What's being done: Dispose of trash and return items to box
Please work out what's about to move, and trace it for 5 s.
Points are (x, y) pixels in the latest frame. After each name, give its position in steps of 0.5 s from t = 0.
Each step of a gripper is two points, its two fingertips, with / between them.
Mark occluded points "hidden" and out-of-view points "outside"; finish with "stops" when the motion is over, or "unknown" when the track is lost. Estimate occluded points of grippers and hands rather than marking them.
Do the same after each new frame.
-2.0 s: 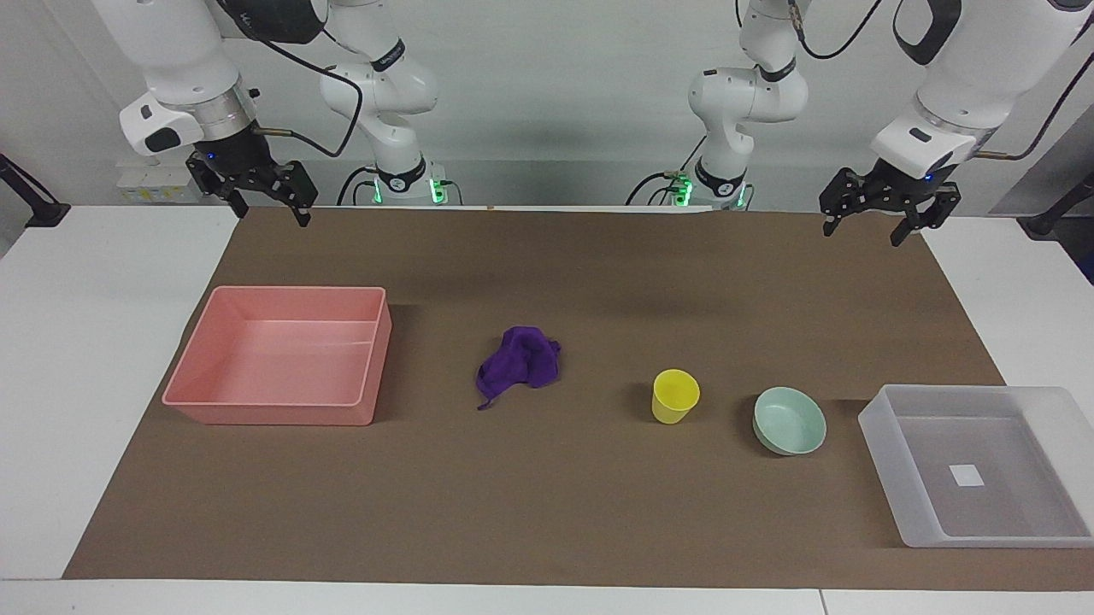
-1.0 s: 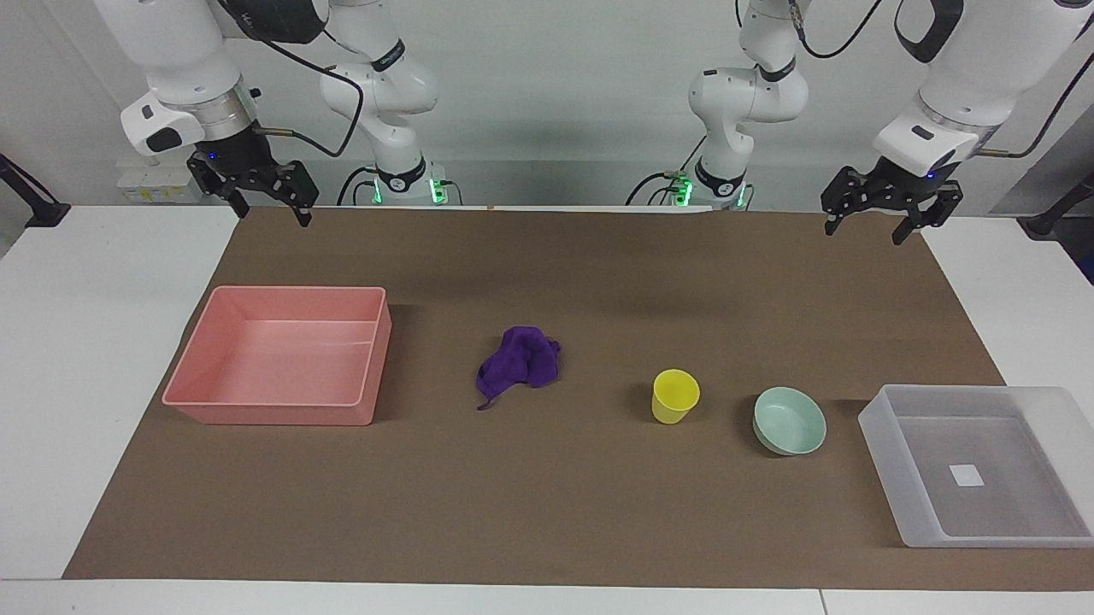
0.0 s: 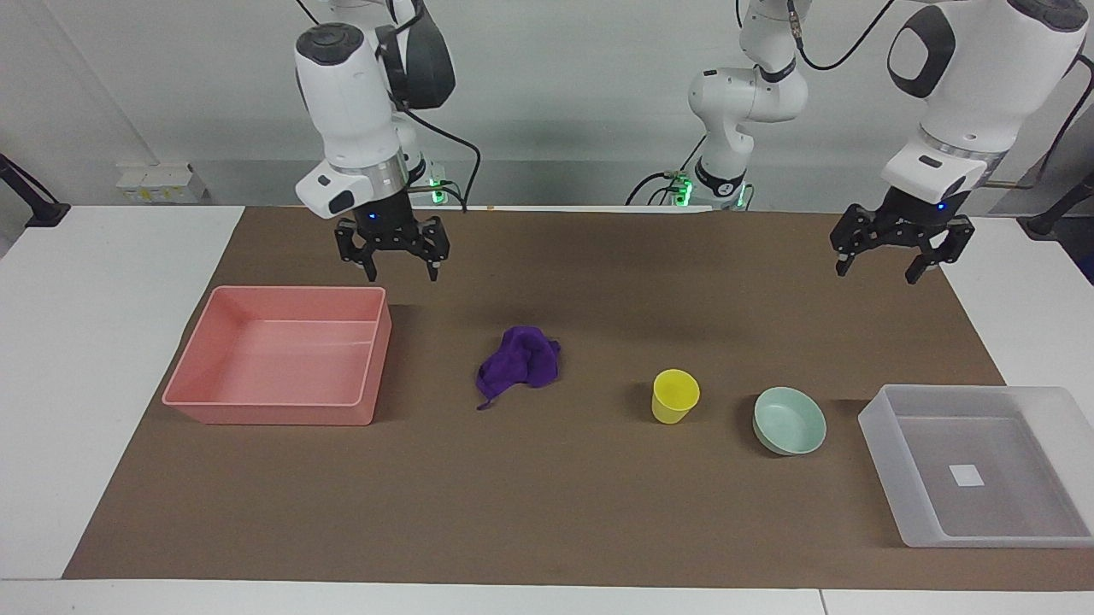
purple cloth: (520, 362) (520, 362) (520, 362) (517, 364) (486, 353) (390, 336) (298, 339) (289, 362) (296, 374) stops
pale green bowl: (790, 420) (790, 420) (790, 420) (790, 420) (793, 420) (827, 416) (914, 418) (985, 453) (986, 470) (969, 465) (969, 466)
robot's left gripper: (845, 272)/(909, 279) (839, 357)/(899, 361) (817, 405)/(869, 406) (807, 427)/(850, 424) (815, 430)/(819, 430) (849, 417)/(851, 416) (944, 412)/(946, 411) (1015, 446)/(1017, 445) (1014, 463)/(1016, 463) (992, 454)/(1015, 445) (933, 431)/(988, 421)
robot's right gripper: (377, 279)/(433, 278) (472, 335)/(521, 330) (497, 353)/(542, 346) (518, 360)/(531, 358) (496, 339)/(503, 339) (391, 321)/(399, 322) (289, 325)/(297, 326) (292, 352)/(299, 353) (292, 360)/(307, 363) (277, 352)/(325, 360) (290, 323)/(342, 334)

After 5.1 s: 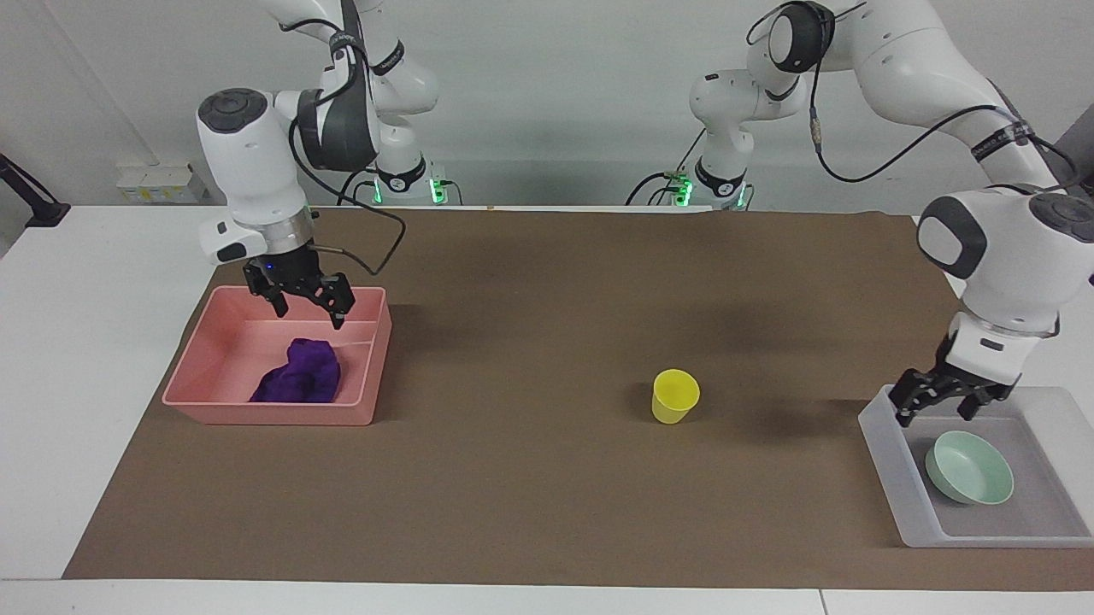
yellow cup: (675, 396) (675, 396) (675, 396) (689, 398) (712, 402) (850, 413) (974, 435) (1003, 455) (990, 464) (988, 473) (988, 473)
robot's left gripper: (908, 422)/(964, 415) (762, 390)/(818, 396) (692, 402)/(743, 406) (678, 406)/(706, 409) (726, 408)/(728, 408) (872, 415)/(874, 414) (995, 432)/(997, 431) (1024, 451)/(1026, 450) (1006, 461)/(1008, 460) (985, 463)/(1014, 452) (910, 422)/(967, 418)
robot's right gripper: (285, 314)/(337, 325) (257, 249)/(312, 263) (244, 228)/(300, 240) (249, 216)/(306, 227) stops

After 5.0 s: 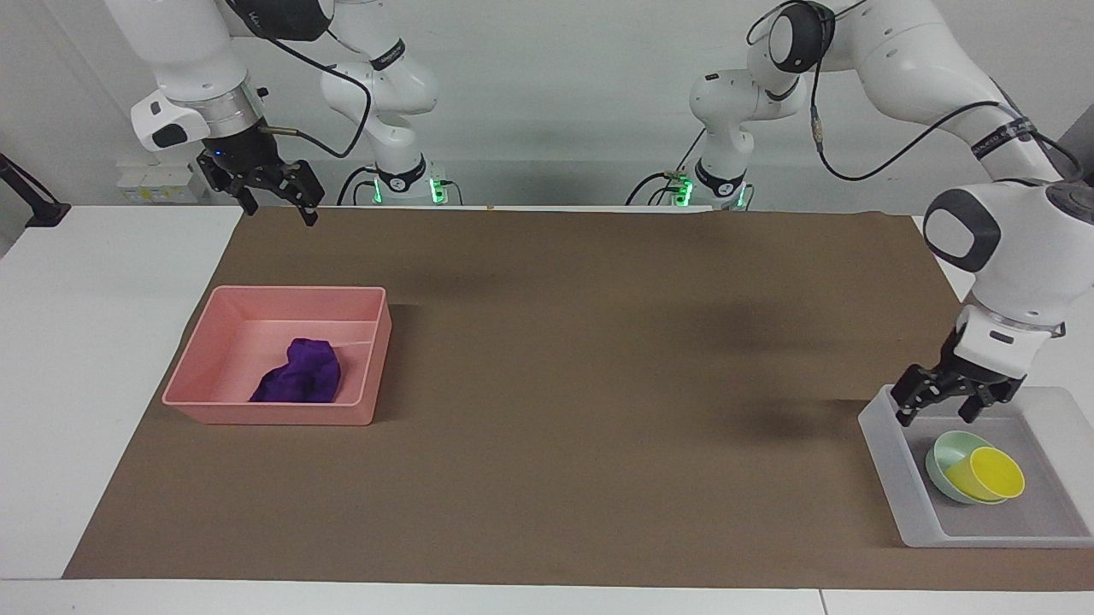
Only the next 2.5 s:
robot's left gripper: (907, 420)/(965, 416) (828, 344)/(890, 350) (827, 280)/(889, 287) (831, 250)/(893, 257) stops

